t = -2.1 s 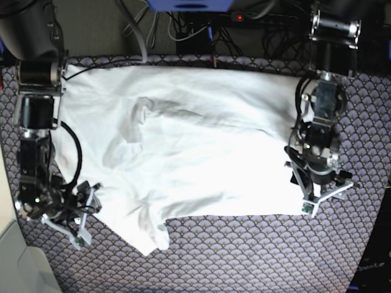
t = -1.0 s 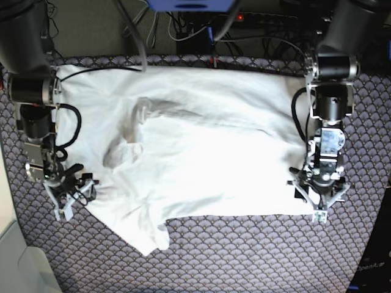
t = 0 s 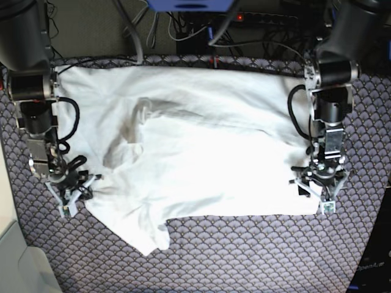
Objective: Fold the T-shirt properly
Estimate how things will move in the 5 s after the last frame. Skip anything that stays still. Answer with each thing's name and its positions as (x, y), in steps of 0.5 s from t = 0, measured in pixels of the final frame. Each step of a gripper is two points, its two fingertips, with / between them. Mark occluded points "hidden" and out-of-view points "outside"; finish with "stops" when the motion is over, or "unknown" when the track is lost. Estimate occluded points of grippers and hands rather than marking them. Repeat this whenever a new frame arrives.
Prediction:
white T-shirt: (181, 146) (181, 146) (181, 146) (181, 146) (182, 145) (182, 142) (182, 137) (183, 127) (188, 115) (185, 112) (183, 111)
robot's left gripper: (325, 192)/(306, 194) (321, 201)/(301, 203) (318, 196)/(298, 199) (319, 189)/(300, 194) (309, 192)/(308, 193) (317, 195)/(316, 195) (317, 184)/(315, 184) (322, 169)/(320, 169) (335, 156)/(333, 156) (328, 139)/(327, 140) (333, 127)/(320, 129)
robot's right gripper: (94, 191)/(88, 192) (95, 189)/(93, 190) (98, 187)/(96, 187) (98, 187)/(96, 187) (98, 188)/(96, 188) (93, 177)/(91, 178) (85, 182)/(83, 182) (72, 156)/(70, 157) (75, 116)/(73, 117) (82, 108)/(80, 109) (81, 107)/(79, 108)

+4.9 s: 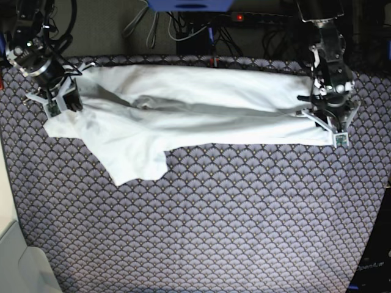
robot's left gripper: (331, 126)/(323, 127) (329, 128)/(314, 127) (329, 122)/(313, 121) (340, 127)/(323, 125) (335, 117)/(318, 115) (338, 120)/(322, 119) (338, 119)/(323, 118) (338, 122)/(322, 120) (338, 122)/(323, 120) (341, 119)/(326, 117) (344, 125)/(329, 123)
robot's right gripper: (81, 107)/(79, 108) (88, 98)/(72, 107) (71, 104)/(54, 112) (78, 141)/(60, 151) (101, 169)/(86, 180) (118, 176)/(104, 184) (123, 162)/(110, 169) (117, 165)/(116, 165) (115, 162)/(114, 163) (101, 141)/(100, 142) (96, 118)/(94, 119)

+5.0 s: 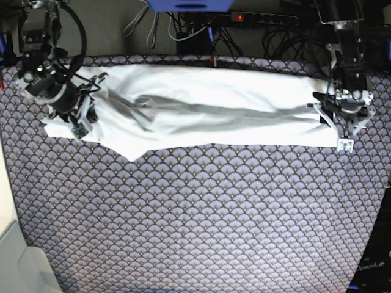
robot's left gripper: (344, 125)/(329, 123) (342, 122)/(327, 120) (342, 124)/(327, 122) (343, 125)/(328, 123) (343, 125)/(328, 123) (344, 125)/(329, 123) (345, 125)/(330, 123) (351, 130)/(336, 128) (349, 127)/(335, 125) (350, 121)/(334, 118) (351, 125)/(331, 123)
robot's right gripper: (96, 118)/(94, 119) (79, 121)/(77, 121) (81, 108)/(80, 109) (81, 99)/(75, 103) (64, 105)/(54, 110) (103, 90)/(93, 95) (101, 83)/(92, 87) stops

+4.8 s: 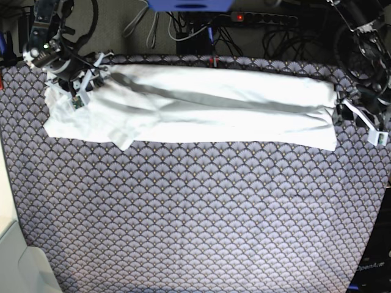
white T-shirt: (187, 106) (187, 106) (187, 106) (186, 107) (186, 111) (177, 112) (159, 109) (150, 108) (148, 108) stops
robot's left gripper: (354, 125)/(333, 122) (341, 118)/(322, 118) (328, 122)/(309, 120) (315, 120)/(312, 119) (316, 134)/(312, 133) (276, 147)/(272, 147) (215, 139)/(209, 140) (184, 123)/(179, 123) (174, 132)/(168, 132) (176, 127)/(167, 127) (162, 130)/(153, 130)

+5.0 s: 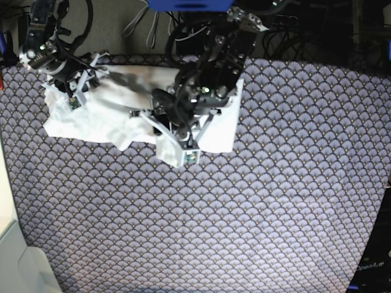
robot's left gripper: (162, 130)/(153, 130) (167, 129)/(149, 129) (179, 139)/(135, 138) (223, 138)/(187, 144) (221, 135)/(221, 136) (228, 138)/(228, 138) (228, 138)/(228, 138) (228, 141)/(228, 141) stops
robot's right gripper: (97, 83)/(88, 88) (97, 83)/(88, 88) (97, 84)/(88, 88) (90, 95)/(80, 100) (69, 110)/(51, 116) (56, 124)/(36, 125) (58, 111)/(40, 110) (68, 104)/(51, 104) (76, 104)/(59, 104) (77, 102)/(73, 102) (72, 103)/(67, 104)

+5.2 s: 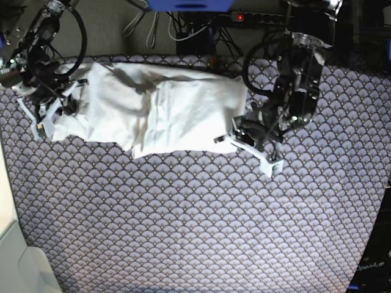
white T-shirt: (152, 109) (158, 109) (163, 110) (170, 114) (178, 118) (185, 120) (192, 121) (198, 122) (202, 120) (205, 119) (200, 119)
robot's left gripper: (230, 141)/(230, 141) (236, 133)/(236, 133) (241, 120)/(240, 120) (259, 117)/(258, 118) (246, 113)/(245, 113) (245, 116)/(245, 116) (252, 117)/(252, 117) (299, 113)/(299, 113) (315, 109)/(314, 109) stops
robot's right gripper: (73, 109)/(68, 110) (92, 111)/(88, 113) (105, 119)/(101, 120) (105, 121)/(102, 123) (122, 142)/(119, 143) (186, 124)/(182, 127) (223, 129)/(220, 132) (220, 135)/(217, 138) (243, 125)/(238, 130) (239, 128)/(234, 132) (219, 126)/(214, 131)

